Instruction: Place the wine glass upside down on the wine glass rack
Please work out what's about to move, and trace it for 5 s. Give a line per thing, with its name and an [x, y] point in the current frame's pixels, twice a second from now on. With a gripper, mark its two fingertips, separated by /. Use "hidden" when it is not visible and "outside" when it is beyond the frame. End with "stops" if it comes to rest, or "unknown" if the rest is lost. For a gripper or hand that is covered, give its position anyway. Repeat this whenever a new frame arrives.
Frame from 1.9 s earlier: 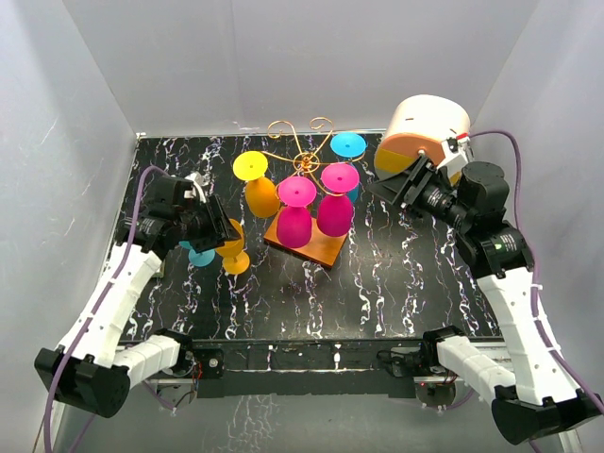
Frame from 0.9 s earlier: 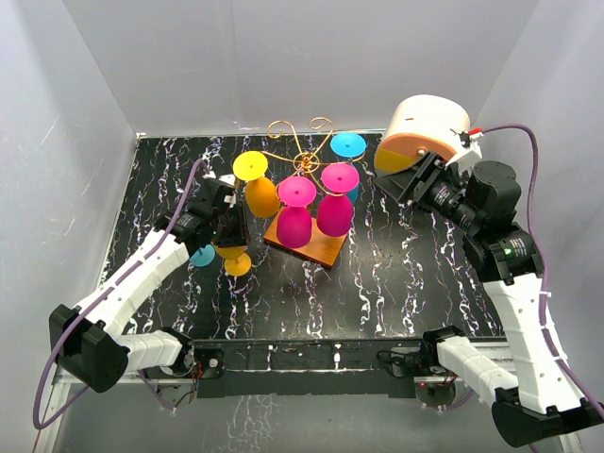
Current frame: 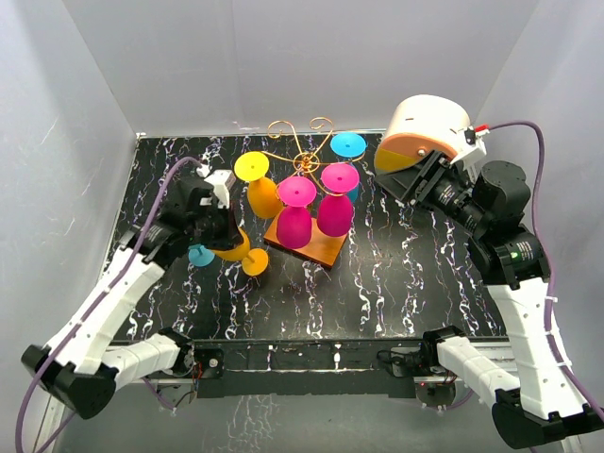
yellow wine glass: [238, 248] [240, 234] [242, 210] [241, 161] [240, 112] [242, 108] [241, 107] [235, 104] [239, 111] [239, 117] [236, 132]
robot's left gripper: [242, 240]/[242, 240] [235, 235]/[235, 235] [225, 223]/[225, 223] [215, 156]/[215, 156] [229, 133]/[229, 133] [231, 132]/[231, 132] [230, 132]/[230, 132] [227, 130]/[227, 130] [235, 142]/[235, 142] [224, 145]/[232, 152] [162, 153]/[178, 160]
robot's right gripper: [378, 176]/[388, 181] [376, 172]/[385, 176] [376, 165]/[384, 168] [369, 124]/[370, 129] [288, 118]/[289, 129] [273, 91]/[273, 103] [266, 96]/[267, 112] [262, 92]/[263, 110] [256, 92]/[256, 100] stops

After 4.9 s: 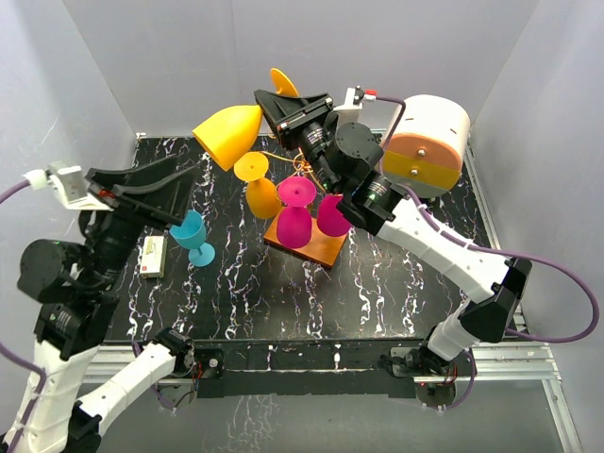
yellow wine glass: [242, 125] [213, 160] [213, 172] [210, 171] [209, 174] [210, 169] [197, 154] [203, 148] [223, 147] [242, 150] [264, 152]
robot's left gripper: [179, 156]/[196, 163] [127, 125]/[135, 125] [181, 120]/[188, 109] [186, 133]/[191, 118] [205, 133]/[206, 129] [201, 135]/[201, 135] [186, 119]/[186, 119] [193, 117]/[193, 117] [233, 118]/[233, 118] [255, 123]/[256, 123] [275, 127]/[275, 127]
robot's right gripper: [259, 93]/[259, 96] [225, 118]/[227, 119] [213, 139]/[215, 137] [205, 144]/[207, 142] [199, 152]/[202, 149] [199, 154]/[202, 151] [203, 176]/[227, 148] [270, 172]/[295, 147] [323, 189]/[345, 172] [311, 207]/[334, 194] [311, 209]/[332, 198]

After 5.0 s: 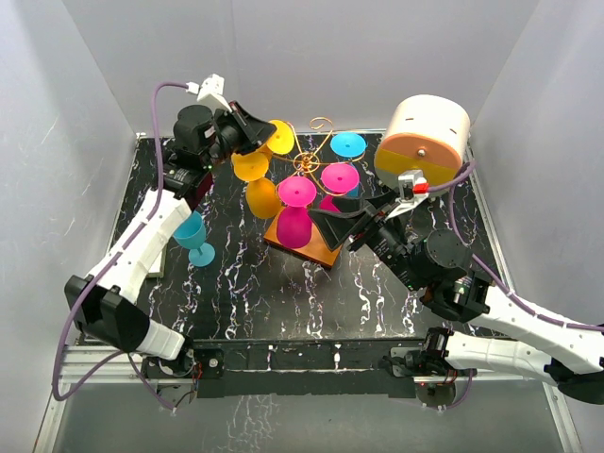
yellow wine glass: [263, 152] [276, 151] [278, 141] [269, 136] [265, 142] [270, 151] [279, 153] stops
robot's left gripper: [274, 127]/[274, 126] [284, 126]/[284, 126] [285, 117]/[286, 117] [276, 112]/[276, 111] [269, 117]/[269, 117] [265, 128]/[266, 127] [256, 138]/[263, 133] [213, 161]/[235, 150] [191, 214]/[213, 204] [197, 227]/[210, 220] [203, 224]/[203, 224]

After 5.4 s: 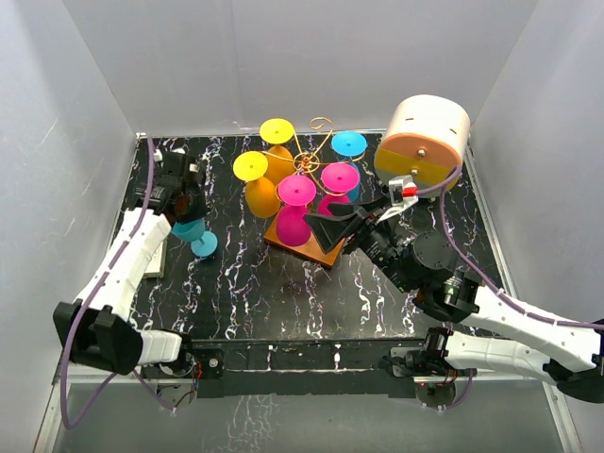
blue wine glass: [192, 230] [167, 183] [154, 145] [159, 121] [186, 120] [197, 121] [204, 123] [206, 126] [211, 146] [211, 174] [210, 191]
robot's left gripper: [199, 214]/[199, 214] [164, 175]/[164, 175] [148, 149]/[148, 149] [154, 141]/[154, 141] [176, 143]/[177, 143] [183, 142]/[183, 142] [192, 144]/[192, 144] [190, 148]/[191, 149] [132, 167]/[143, 165] [136, 164]/[139, 153] [179, 150]/[181, 136]
robot's right gripper: [306, 213]/[327, 204] [291, 203]/[311, 194] [255, 198]/[269, 192] [232, 156]/[240, 166] [240, 128]/[240, 143] [247, 91]/[244, 107] [238, 100]/[237, 110] [236, 102]/[235, 104] [237, 114]/[238, 114] [221, 149]/[223, 147] [205, 176]/[206, 173]

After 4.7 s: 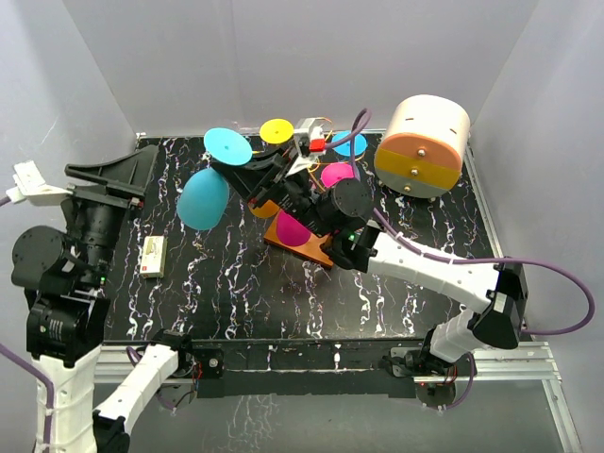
blue wine glass: [210, 182] [210, 195] [210, 193] [209, 189] [197, 179] [178, 157] [193, 120] [228, 94] [268, 98] [288, 113] [300, 128]
robot's left gripper: [152, 158]/[154, 145] [186, 153]/[189, 138] [196, 155]/[197, 150] [195, 156]/[196, 155] [193, 154]/[193, 154] [169, 131]/[169, 131] [200, 92]/[200, 92] [234, 65]/[234, 65] [266, 72]/[266, 72] [291, 86]/[291, 86] [303, 104]/[303, 104]
robot's right gripper: [215, 159]/[216, 157] [204, 179]/[206, 177] [204, 176]/[206, 174] [204, 175]/[206, 172] [196, 179]/[207, 165] [249, 204]/[266, 174] [310, 211]/[328, 184] [324, 219]/[341, 195] [333, 222]/[348, 200] [331, 223]/[346, 201] [327, 224]/[342, 202]

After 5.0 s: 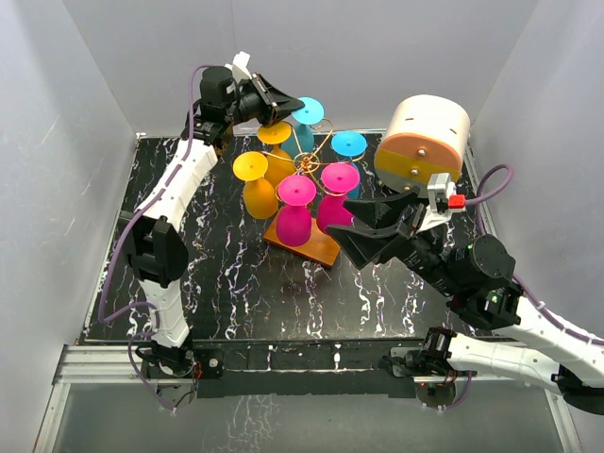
blue wine glass: [300, 129] [301, 135] [303, 137] [307, 141] [316, 142] [319, 135] [322, 135] [321, 133] [314, 132] [308, 131] [306, 135]
robot's left gripper: [304, 105]/[304, 105] [307, 109]/[307, 109] [308, 114]/[308, 114] [311, 116]/[311, 116] [319, 119]/[319, 119] [323, 110]/[323, 110] [326, 107]/[326, 107] [326, 108]/[326, 108] [323, 107]/[323, 107] [317, 104]/[317, 104] [311, 111]/[311, 110]
robot's right gripper: [327, 224]/[343, 202] [329, 224]/[344, 202] [330, 221]/[346, 200] [334, 218]/[350, 198] [334, 218]/[350, 198] [338, 217]/[354, 197] stops

